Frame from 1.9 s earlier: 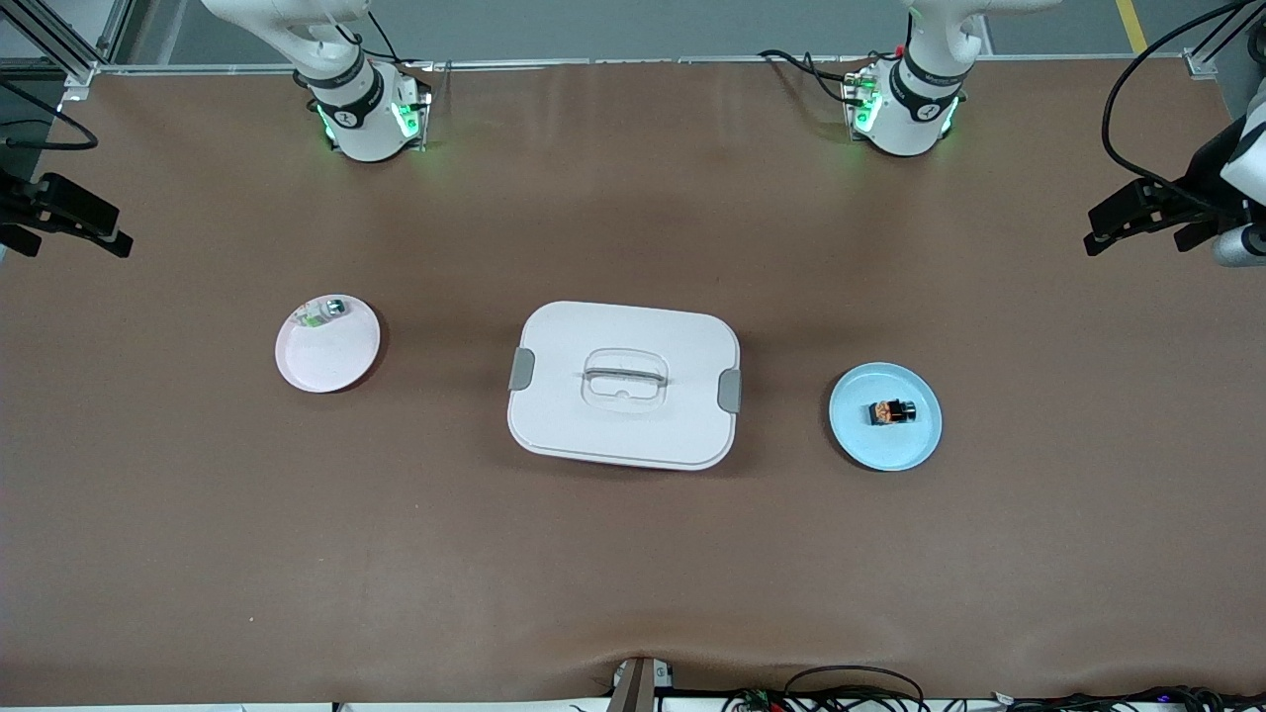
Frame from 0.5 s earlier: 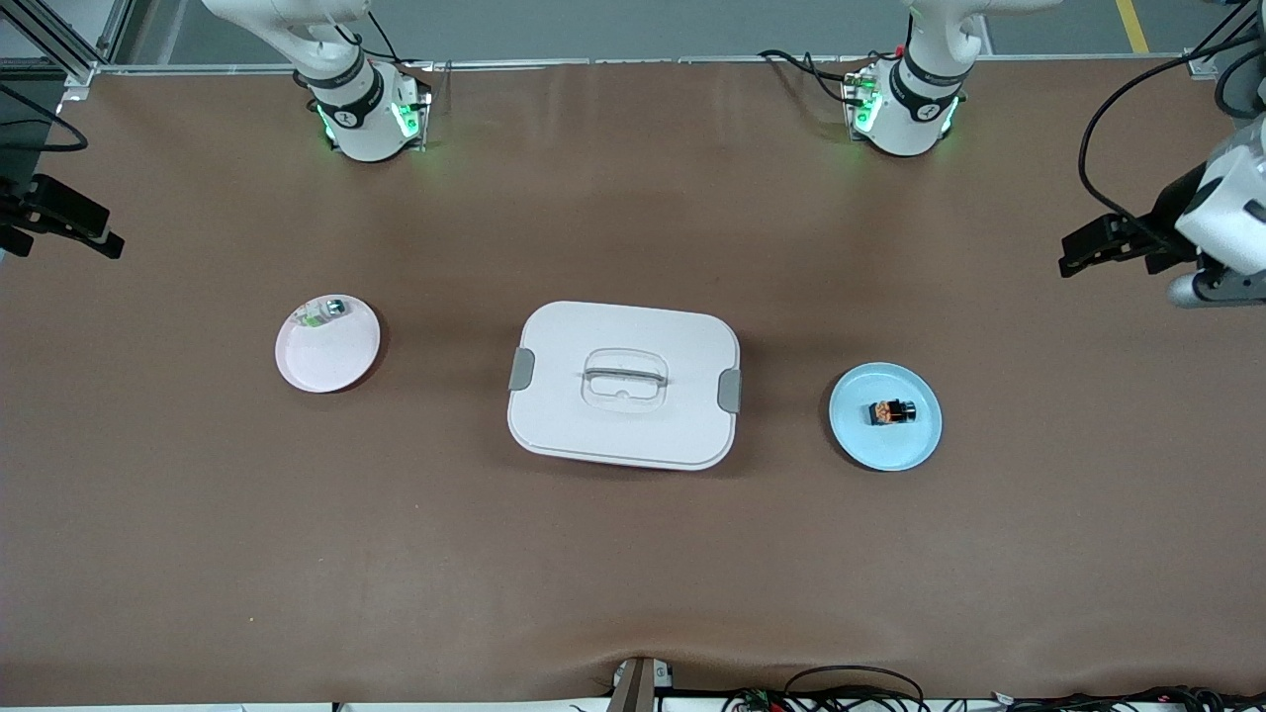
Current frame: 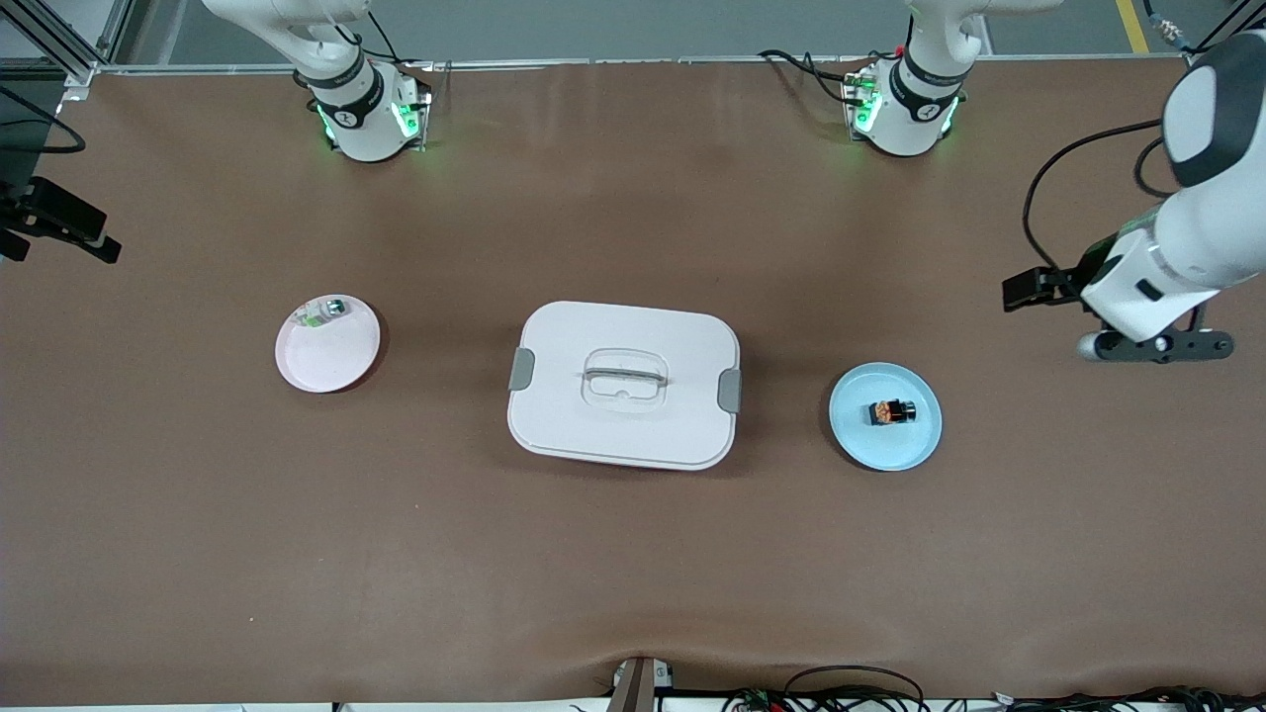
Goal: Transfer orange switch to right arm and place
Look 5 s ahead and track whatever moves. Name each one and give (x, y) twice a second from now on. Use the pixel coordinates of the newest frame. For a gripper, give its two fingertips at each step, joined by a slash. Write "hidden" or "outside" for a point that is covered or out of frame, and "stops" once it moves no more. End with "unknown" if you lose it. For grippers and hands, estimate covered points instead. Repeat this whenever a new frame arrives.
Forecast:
orange and black switch: (892, 411) (892, 411) (892, 411) (892, 411) (892, 411) (892, 411) (892, 411) (892, 411) (892, 411) (896, 402) (899, 351)
robot's left gripper: (1009, 305)/(1082, 304) (969, 336)/(1035, 332) (939, 363)/(1000, 357) (900, 389)/(957, 384) (889, 399)/(943, 395) (879, 404)/(931, 400) (869, 414)/(919, 408) (869, 418)/(914, 413) (871, 420)/(908, 414) (884, 410)/(922, 398) (894, 354)/(932, 333)

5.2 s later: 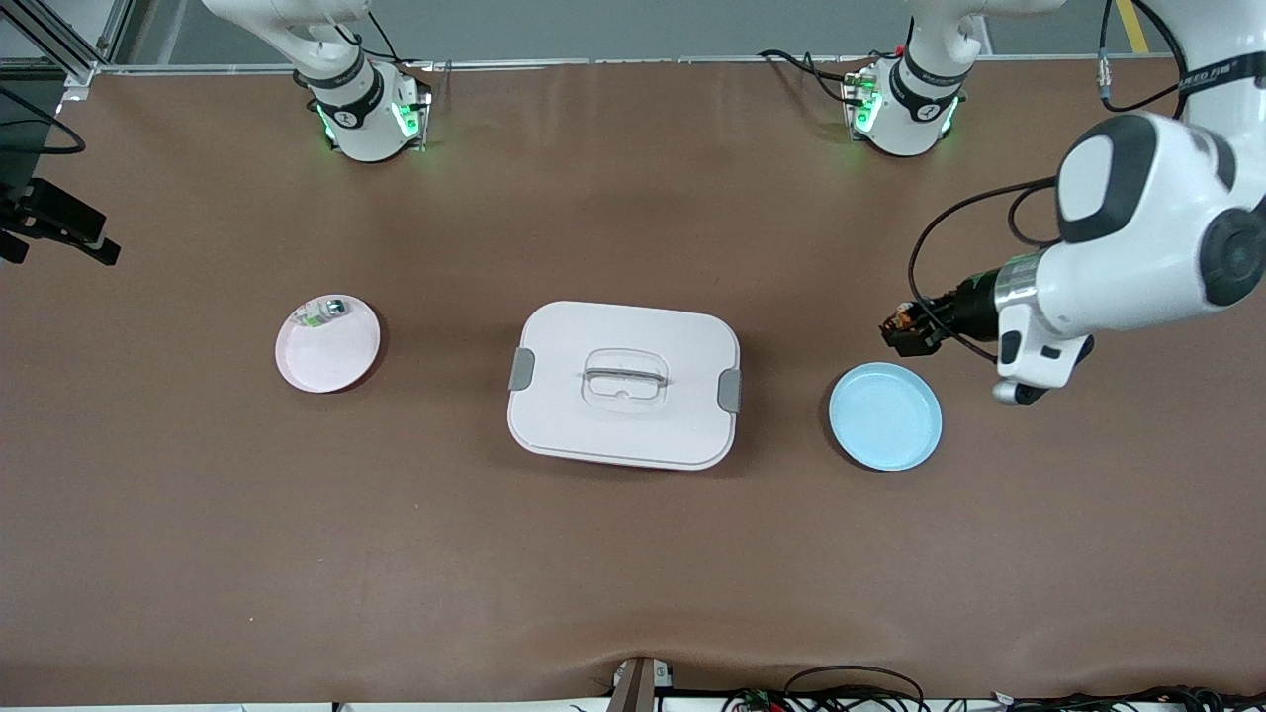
orange and black switch: (900, 324) (867, 273) (778, 244) (675, 218) (621, 200) (589, 193) stops
robot's left gripper: (889, 338)/(923, 311) (872, 299)/(890, 258) (758, 272)/(767, 222) (662, 249)/(671, 197) (605, 216)/(615, 166) (580, 217)/(589, 168) (579, 220)/(589, 171) stops
robot's right gripper: (26, 255)/(112, 257) (27, 255)/(112, 257) (27, 255)/(112, 257) (9, 257)/(92, 261) (20, 267)/(101, 270) (129, 272)/(184, 263) (264, 240)/(302, 228) (411, 220)/(455, 211) (470, 193)/(520, 181) (517, 186)/(569, 170) (546, 205)/(601, 193)

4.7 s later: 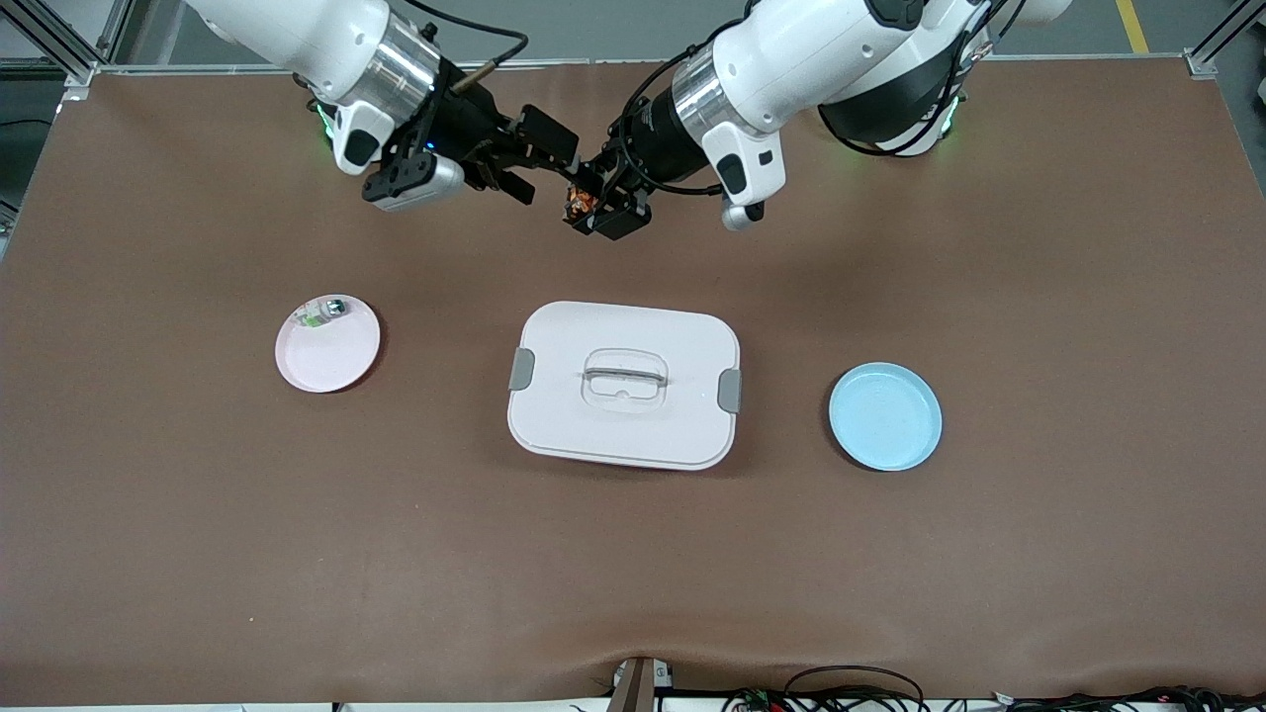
orange and black switch: (583, 200) (583, 200) (583, 200) (583, 202) (579, 216) (560, 233) (473, 262) (386, 292) (337, 309) (311, 323) (309, 333)
robot's left gripper: (577, 226)/(586, 177) (577, 227)/(585, 178) (577, 226)/(585, 178) (576, 226)/(585, 177) (578, 232)/(588, 168) (579, 231)/(590, 166) (627, 247)/(633, 179) (713, 252)/(723, 186) (804, 248)/(839, 194) (906, 264)/(966, 233) (1016, 279)/(1090, 270)
robot's right gripper: (535, 197)/(590, 183) (550, 211)/(606, 200) (568, 211)/(604, 204) (578, 209)/(602, 204) (586, 217)/(607, 214) (572, 237)/(595, 233) (487, 264)/(510, 251) (378, 296)/(396, 276) (313, 313)/(326, 292) (296, 334)/(306, 313) (296, 345)/(304, 326)

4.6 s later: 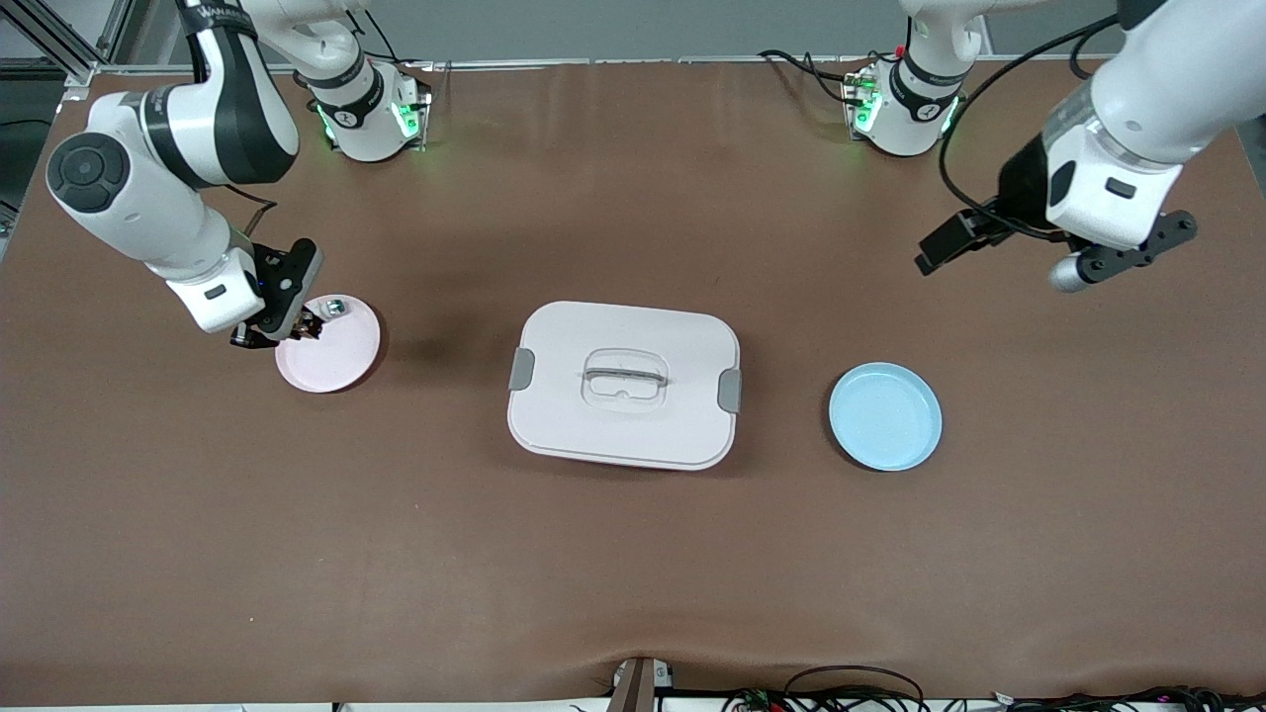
orange and black switch: (307, 326) (310, 334) (314, 342) (321, 344) (330, 343) stops
robot's left gripper: (926, 267)/(990, 241) (1039, 280)/(1115, 274) (1091, 278)/(1170, 274) (1088, 276)/(1168, 273) (1085, 276)/(1164, 274) (1087, 284)/(1167, 281) (1089, 291)/(1169, 288) (1103, 247)/(1186, 245) (1092, 250)/(1173, 248) stops
robot's right gripper: (293, 336)/(303, 316) (295, 345)/(304, 326) (298, 352)/(305, 335) (327, 355)/(333, 338) (333, 353)/(338, 336) (333, 351)/(339, 334) (326, 357)/(340, 317) (319, 359)/(335, 312) (305, 353)/(334, 306) (216, 363)/(257, 317) (130, 346)/(189, 315)

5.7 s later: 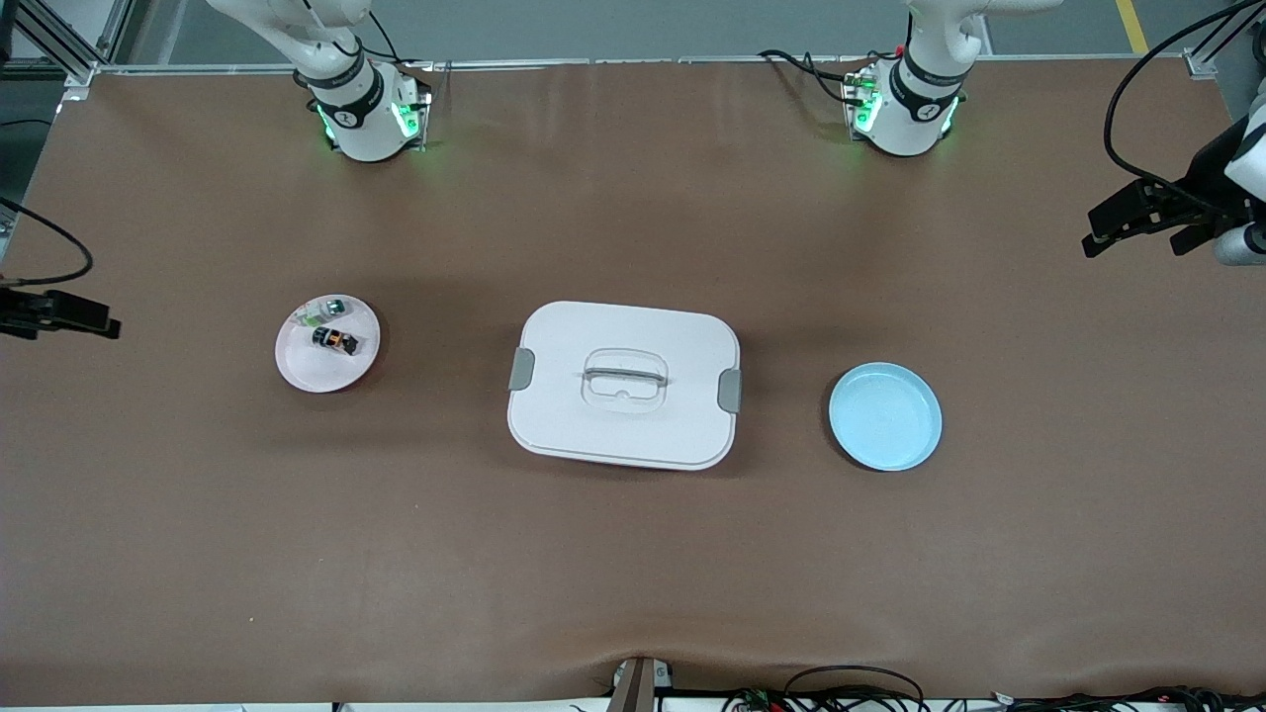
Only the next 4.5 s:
robot's right gripper: (41, 331)/(117, 331) outside/(69, 324) outside/(65, 293) outside/(55, 272) outside/(56, 244) outside/(80, 242) (28, 252)/(115, 243) (20, 238)/(107, 231) (5, 237)/(94, 230) unknown

